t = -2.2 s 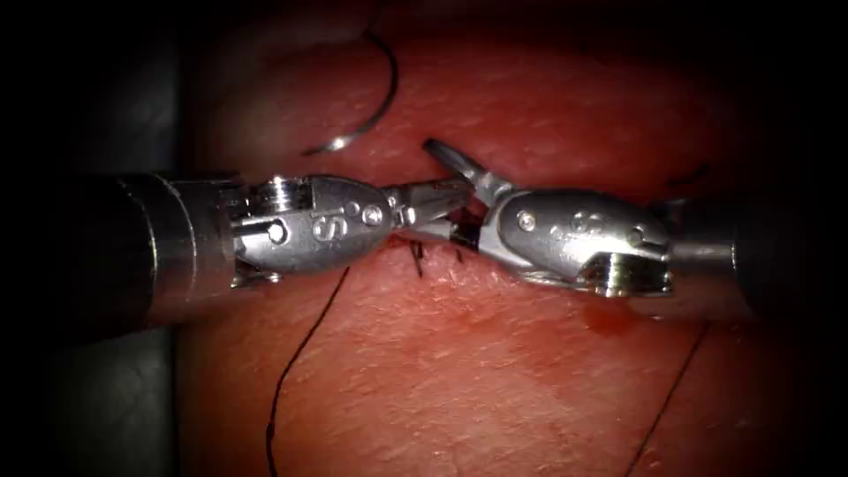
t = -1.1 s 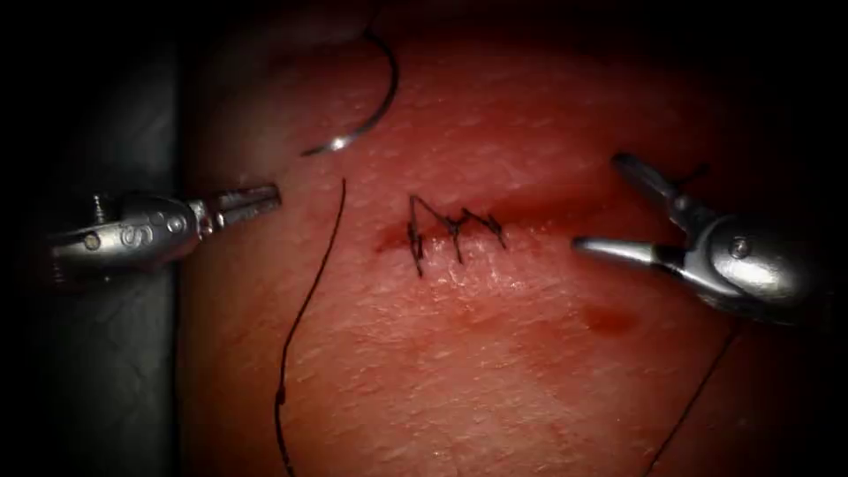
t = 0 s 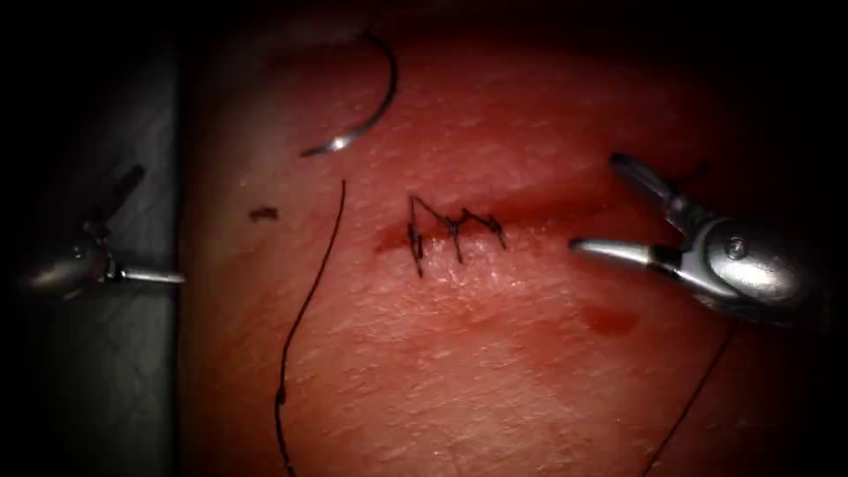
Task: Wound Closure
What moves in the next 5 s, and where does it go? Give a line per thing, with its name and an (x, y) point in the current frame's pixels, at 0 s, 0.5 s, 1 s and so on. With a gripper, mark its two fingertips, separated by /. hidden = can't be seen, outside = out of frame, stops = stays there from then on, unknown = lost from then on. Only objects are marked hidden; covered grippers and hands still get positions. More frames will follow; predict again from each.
tiny black thread clipping: hidden hidden hidden (245, 232) hidden hidden hidden hidden hidden hidden (290, 277)
left gripper: (140, 170)/(183, 278) (164, 163)/(205, 266) (187, 157)/(227, 254) (206, 165)/(238, 261) (216, 192)/(234, 298) (227, 219)/(229, 334) (262, 222)/(234, 347) (227, 148)/(235, 258) (203, 139)/(236, 229) (212, 148)/(261, 252) (227, 156)/(292, 285)
right gripper: (612, 159)/(570, 245) (600, 157)/(559, 244) (589, 156)/(547, 242) (581, 157)/(540, 243) (580, 162)/(539, 249) (580, 168)/(537, 255) (575, 174)/(531, 261) (560, 181)/(516, 269) (554, 184)/(511, 271) (549, 189)/(505, 276) (542, 196)/(498, 282)

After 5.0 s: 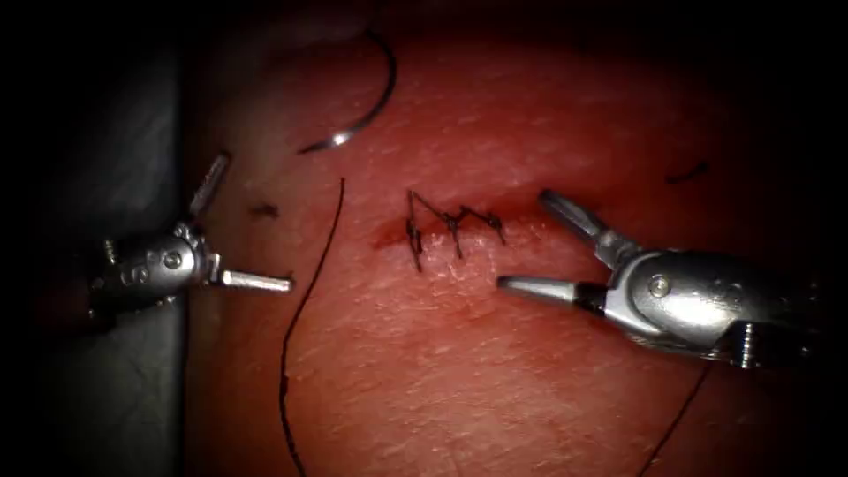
tiny black thread clipping: (290, 277) (258, 282) (246, 285) (293, 287) (354, 290) (364, 291) hidden hidden hidden hidden hidden
left gripper: (227, 156)/(292, 285) (195, 182)/(258, 290) (176, 172)/(245, 293) (208, 172)/(290, 289) (253, 176)/(348, 284) (265, 177)/(358, 285) (253, 172)/(346, 278) (235, 164)/(327, 269) (217, 157)/(308, 260) (212, 154)/(305, 255) (223, 125)/(315, 247)
right gripper: (542, 196)/(498, 282) (542, 197)/(498, 284) (527, 204)/(489, 292) (476, 222)/(444, 315) (416, 244)/(392, 342) (379, 272)/(366, 336) (370, 296)/(362, 342) (369, 319)/(364, 350) (369, 341)/(367, 357) (367, 332)/(360, 386) (441, 337)/(430, 410)

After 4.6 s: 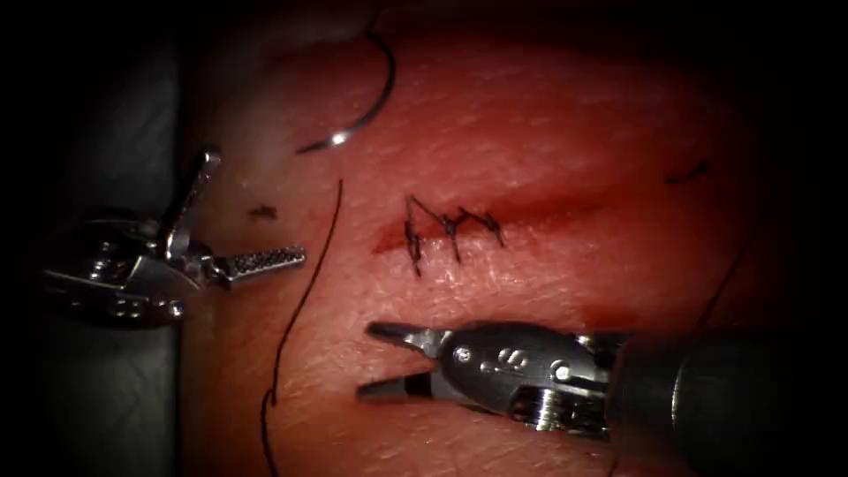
tiny black thread clipping: hidden hidden (532, 425) (550, 420) (471, 399) (456, 366) (505, 334) hidden hidden hidden (604, 237)
left gripper: (212, 154)/(305, 254) (225, 118)/(317, 246) (243, 96)/(328, 247) (286, 137)/(342, 288) (360, 217)/(388, 332) (404, 266)/(415, 359) (401, 269)/(412, 361) (401, 271)/(413, 362) (407, 268)/(419, 360) (420, 265)/(433, 356) (403, 208)/(419, 295)
right gripper: (367, 329)/(358, 392) (459, 340)/(448, 415) (541, 347)/(529, 433) (559, 340)/(547, 427) (480, 329)/(464, 411) (469, 301)/(449, 377) (587, 253)/(560, 325) (680, 232)/(651, 302) outside outside (606, 232)/(564, 313)

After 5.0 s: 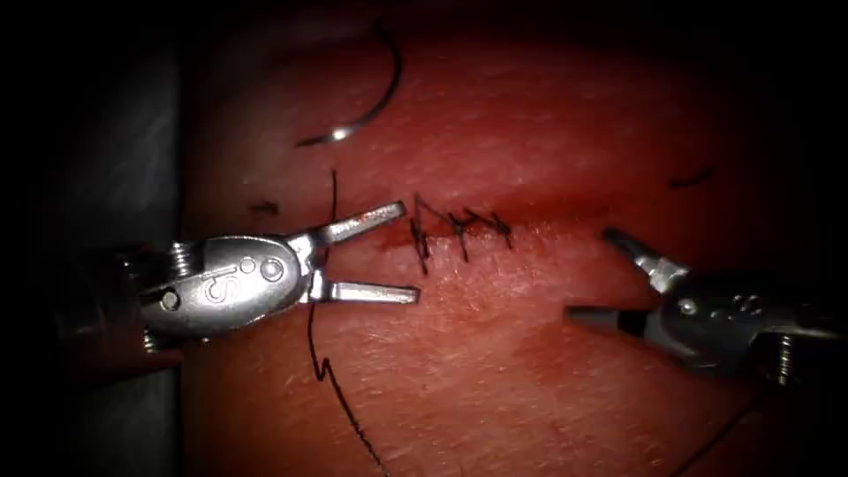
curved suture needle with black thread: (374, 94) (374, 94) (374, 94) (374, 94) (374, 94) (374, 94) (375, 90) (409, 106) (444, 122) (478, 138) (496, 155)
tiny black thread clipping: (604, 237) (488, 250) (425, 279) (451, 283) (485, 277) (587, 270) (584, 274) hidden hidden hidden hidden
left gripper: (403, 208)/(419, 295) (409, 185)/(437, 300) (405, 197)/(425, 257) (294, 142)/(303, 172) (282, 40)/(326, 135) (315, 42)/(358, 134) (358, 103)/(370, 133) (383, 129)/(393, 155) (407, 154)/(416, 177) (432, 179)/(439, 199) (446, 188)/(451, 208)
right gripper: (606, 232)/(564, 313) (491, 245)/(454, 337) (430, 274)/(398, 364) (455, 279)/(428, 367) (490, 273)/(464, 362) (591, 266)/(563, 351) (590, 272)/(563, 358) (579, 210)/(549, 289) (568, 148)/(535, 220) (556, 86)/(521, 151) (519, 109)/(503, 143)

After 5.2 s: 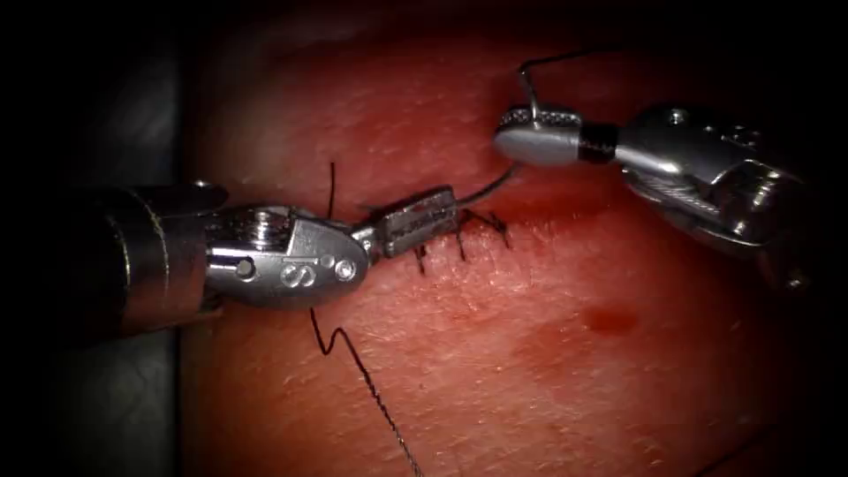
curved suture needle with black thread: (504, 162) (545, 191) (529, 217) (519, 227) (514, 232) (527, 245) (557, 238) (554, 253) (554, 252) (575, 224) (573, 192)
left gripper: (452, 192)/(456, 212) (444, 95)/(490, 301) (489, 126)/(500, 272) (522, 176)/(506, 287) (523, 218)/(517, 253) (518, 249)/(514, 265) (551, 241)/(545, 255) (551, 254)/(549, 270) (550, 252)/(549, 270) (522, 207)/(541, 352) (541, 227)/(552, 322)
right gripper: (504, 118)/(496, 139) (580, 135)/(576, 162) (571, 167)/(568, 200) (553, 187)/(553, 219) (544, 195)/(542, 228) (542, 170)/(535, 270) (569, 153)/(544, 266) (598, 130)/(551, 228) (560, 163)/(537, 224) (571, 162)/(562, 193) (562, 135)/(556, 165)

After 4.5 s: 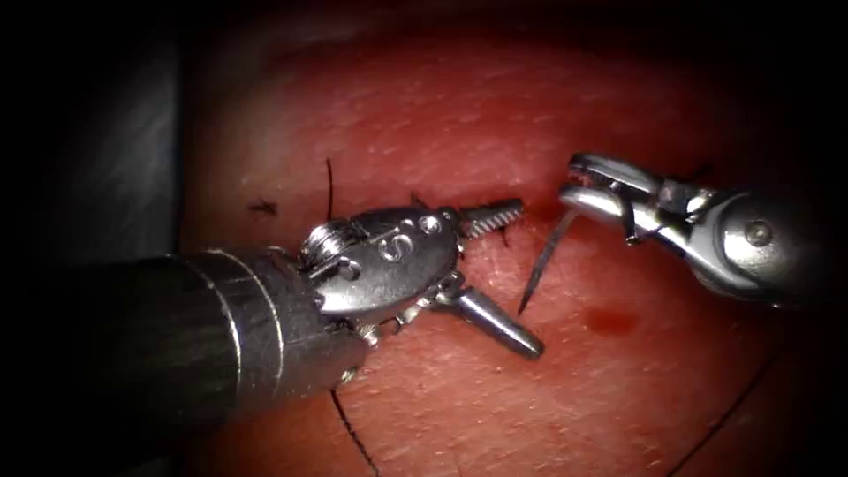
curved suture needle with black thread: (575, 224) (573, 192) (572, 160) (563, 155) (563, 161) (560, 163) (556, 163) (551, 163) (545, 189) (539, 216) (531, 236)
left gripper: (522, 207)/(541, 352) (541, 227)/(552, 322) (560, 247)/(564, 292) (562, 256)/(564, 272) (561, 263)/(564, 282) (560, 267)/(563, 287) (560, 268)/(562, 287) (559, 269)/(562, 288) (555, 270)/(557, 288) (551, 270)/(552, 288) (543, 275)/(544, 291)
right gripper: (571, 162)/(562, 193) (562, 135)/(556, 165) (554, 108)/(551, 137) (543, 107)/(542, 135) (542, 116)/(540, 143) (540, 119)/(537, 146) (536, 118)/(534, 146) (533, 118)/(530, 146) (529, 143)/(526, 170) (525, 169)/(523, 195) (520, 192)/(517, 216)

